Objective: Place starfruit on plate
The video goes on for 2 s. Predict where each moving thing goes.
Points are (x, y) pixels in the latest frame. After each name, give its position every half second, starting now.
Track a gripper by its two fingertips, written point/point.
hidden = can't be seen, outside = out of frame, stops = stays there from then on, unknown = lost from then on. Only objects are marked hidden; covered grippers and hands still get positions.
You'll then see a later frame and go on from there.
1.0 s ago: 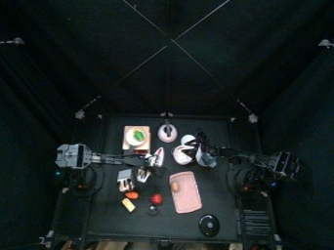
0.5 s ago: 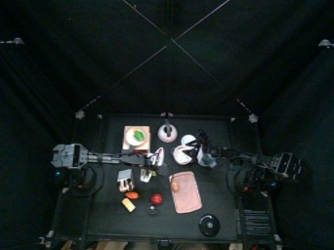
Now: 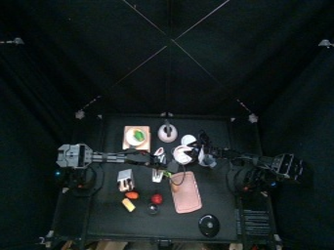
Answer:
green starfruit: (167, 173) (180, 186) (185, 188) (188, 190) (189, 191)
robot's left gripper: (171, 168)/(168, 179) (185, 179)/(181, 191) (192, 180)/(189, 192) stops
robot's right gripper: (184, 153)/(187, 145) (189, 154)/(193, 146) stops

